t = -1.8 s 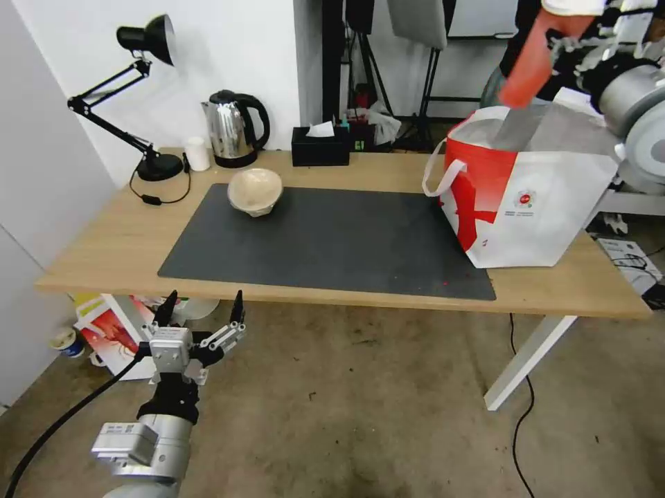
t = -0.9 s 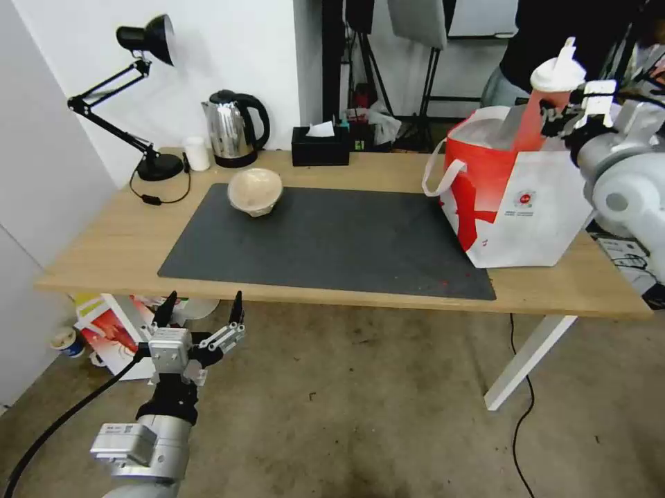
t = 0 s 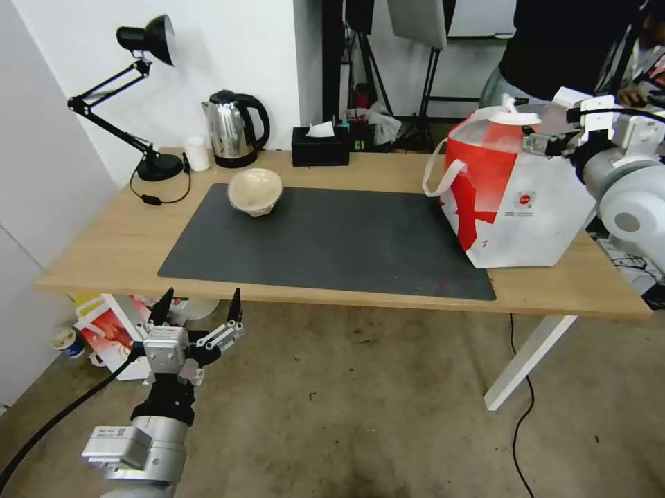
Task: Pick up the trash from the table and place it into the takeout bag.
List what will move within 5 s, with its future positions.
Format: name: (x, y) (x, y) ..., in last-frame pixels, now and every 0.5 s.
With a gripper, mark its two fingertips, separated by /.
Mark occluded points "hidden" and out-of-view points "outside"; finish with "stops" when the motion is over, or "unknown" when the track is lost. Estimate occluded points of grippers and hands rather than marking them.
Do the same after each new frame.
robot's right gripper: (582, 118)/(524, 126) (589, 118)/(526, 127) (611, 114)/(543, 127) (652, 66)/(573, 69) (622, 80)/(541, 73) (572, 199)/(497, 192) (536, 264)/(466, 257) (509, 305)/(445, 299) (490, 328)/(429, 324) (475, 330)/(416, 332) (482, 321)/(422, 320)

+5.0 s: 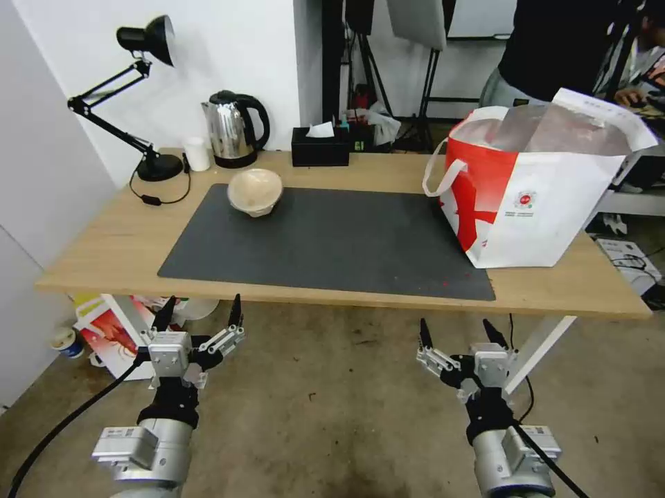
robot's left gripper: (176, 299)/(238, 297) (176, 298)/(237, 296) (176, 298)/(237, 296) (176, 298)/(237, 296) (169, 292)/(231, 289) (131, 268)/(182, 249) (154, 226)/(188, 202) (190, 207)/(211, 177) (226, 222)/(249, 193) (232, 219)/(256, 191) (222, 218)/(247, 191)
robot's right gripper: (482, 321)/(422, 320) (495, 314)/(433, 311) (498, 315)/(436, 312) (505, 315)/(442, 312) stops

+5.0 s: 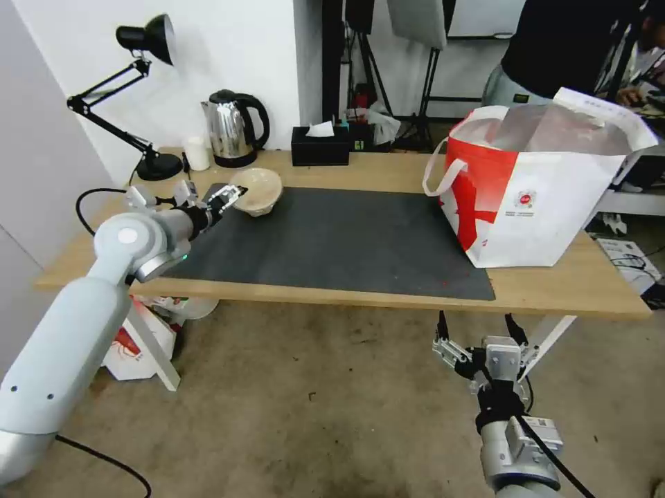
beige paper bowl: (255, 192) (255, 192) (255, 192) (255, 192) (255, 192) (256, 191) (266, 187) (268, 189) (261, 175) (271, 92) (361, 16)
robot's left gripper: (222, 218)/(247, 191) (225, 217)/(250, 192) (229, 214)/(254, 189) (237, 212)/(260, 188) (245, 211)/(269, 188) (247, 213)/(270, 191) (254, 206)/(264, 197) (252, 204)/(252, 204) (243, 191)/(243, 191) (251, 110)/(251, 110) (335, 32)/(336, 31)

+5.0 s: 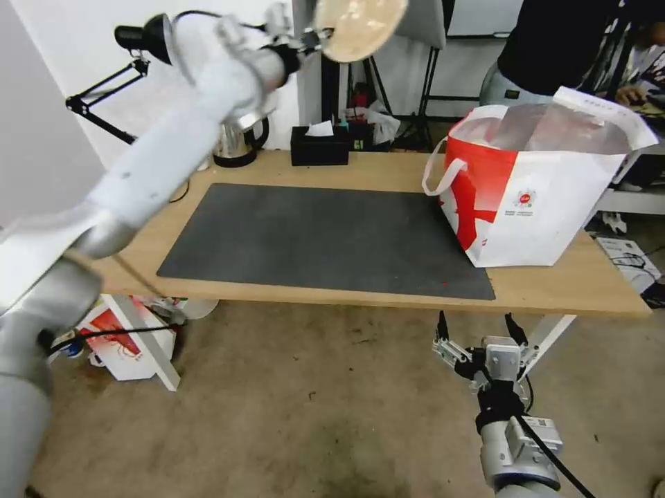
beige paper bowl: (361, 16) (450, 28) (510, 64) (500, 103) (485, 118) (494, 120) hidden hidden hidden hidden hidden
robot's left gripper: (335, 32)/(336, 31) (419, 48)/(420, 48) (469, 81)/(469, 81) (460, 113)/(461, 113) (451, 130)/(451, 130) (457, 133)/(464, 133) (457, 129)/(484, 126) (445, 69)/(489, 59) (318, 15)/(362, 19) (133, 44)/(192, 55) (139, 192)/(198, 193)

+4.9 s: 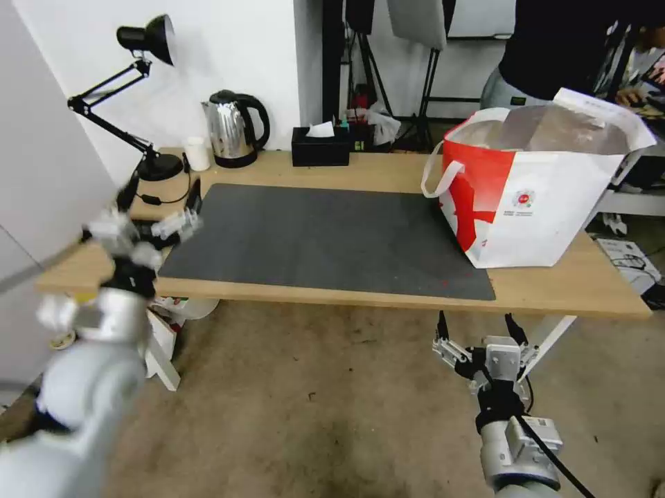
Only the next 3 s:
robot's left gripper: (141, 167)/(198, 171) (143, 252)/(209, 252) (175, 295)/(234, 297) (190, 311)/(246, 315) (188, 306)/(243, 309) (186, 302)/(242, 305) unknown

